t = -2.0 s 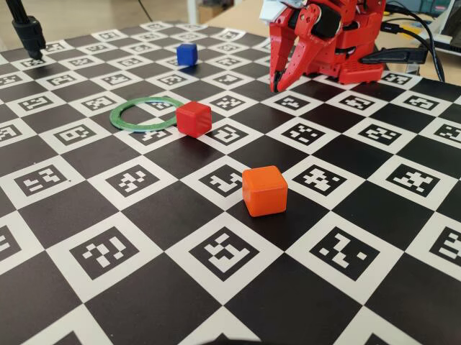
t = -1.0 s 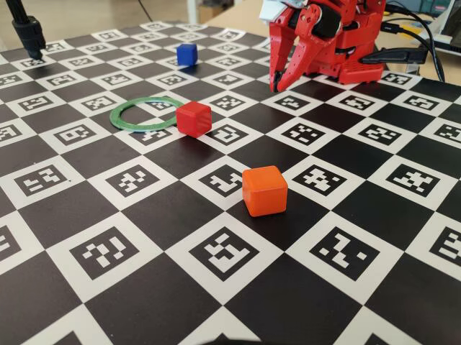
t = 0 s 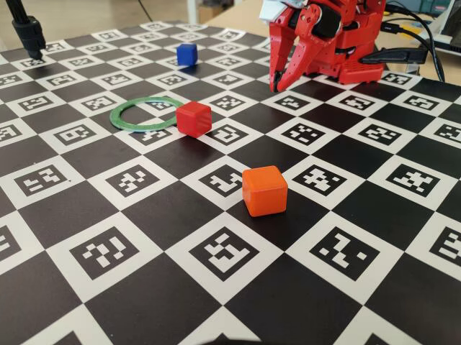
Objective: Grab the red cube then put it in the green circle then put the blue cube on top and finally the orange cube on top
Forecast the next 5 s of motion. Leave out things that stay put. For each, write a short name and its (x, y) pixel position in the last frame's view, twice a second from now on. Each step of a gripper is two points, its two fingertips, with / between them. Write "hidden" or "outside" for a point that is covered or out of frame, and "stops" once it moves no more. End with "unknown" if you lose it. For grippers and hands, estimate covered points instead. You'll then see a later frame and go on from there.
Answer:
red robot gripper: (279, 91)/(274, 91) (275, 90)/(269, 90) (271, 61)/(266, 61) outside outside outside outside (142, 70)/(204, 65) (148, 92)/(207, 84) (153, 114)/(210, 102) (157, 132)/(212, 117)

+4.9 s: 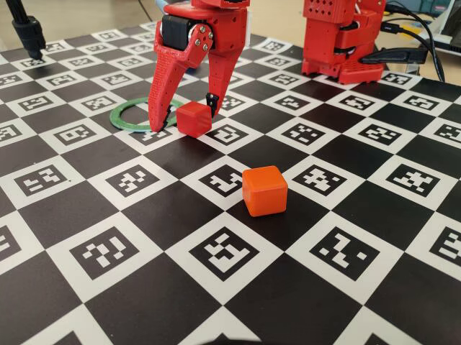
red cube: (194, 119) (194, 119) (194, 119) (196, 118) (202, 117) (208, 83) (198, 28) (168, 16) (146, 38) (144, 68) (148, 87)
red robot gripper: (157, 132)/(212, 116) (156, 132)/(209, 117) (156, 132)/(206, 116) (176, 130)/(206, 116) (190, 128)/(211, 114) (195, 94)/(218, 81) (183, 37)/(210, 25) (150, 22)/(182, 15) (128, 46)/(161, 38) (128, 75)/(158, 66) (133, 95)/(159, 85)

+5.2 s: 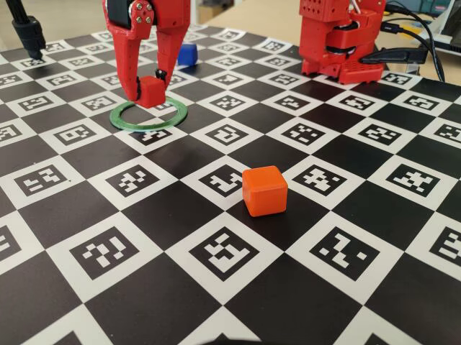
red cube: (149, 92) (152, 100) (151, 103) (151, 102) stops
red robot gripper: (134, 100)/(160, 89) (137, 109)/(163, 97) (137, 111)/(162, 100) (135, 110)/(161, 99) (133, 111)/(161, 100) (129, 112)/(160, 101) (108, 114)/(162, 102) (111, 97)/(167, 89) (116, 48)/(175, 48) (120, 11)/(181, 17) outside

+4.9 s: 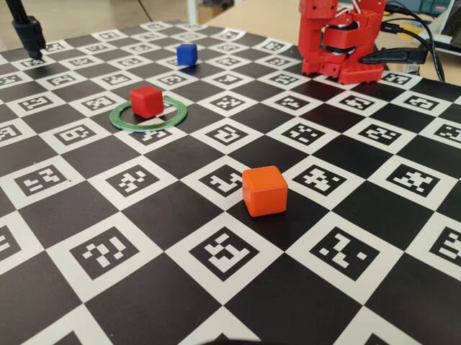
red robot gripper: outside (157, 17)/(202, 19) (166, 36)/(208, 36) (163, 47)/(204, 45) (163, 52)/(203, 50) (163, 57)/(202, 55) (166, 60)/(201, 57) (170, 62)/(200, 56) (172, 62)/(198, 56) (171, 63)/(195, 55) (169, 64)/(193, 55)

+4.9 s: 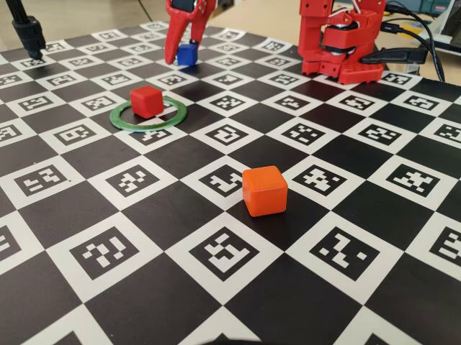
blue cube: (187, 55) (187, 55) (187, 55) (189, 53) (191, 50) hidden hidden hidden (145, 1) (142, 19) (138, 40)
red robot gripper: (169, 64)/(193, 55) (169, 64)/(192, 55) (171, 65)/(191, 55) (182, 62)/(193, 54) (183, 59)/(194, 51) outside outside outside (124, 5)/(158, 0) (122, 28)/(154, 19) (118, 52)/(149, 40)

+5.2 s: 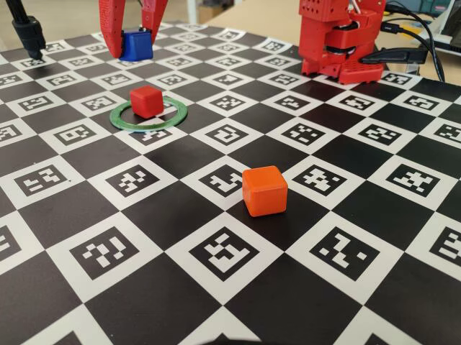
blue cube: (136, 46) (134, 47) (132, 48) (134, 51) (146, 61) (157, 68) (153, 70) (150, 71) (148, 71) (145, 71) (143, 71)
red robot gripper: (117, 58)/(147, 45) (115, 58)/(145, 47) (113, 58)/(143, 48) (115, 61)/(145, 51) (128, 71)/(157, 61) (139, 80)/(166, 68) (135, 82)/(163, 70) (133, 82)/(160, 70) (130, 83)/(156, 70) (127, 82)/(154, 70) (125, 82)/(152, 70)

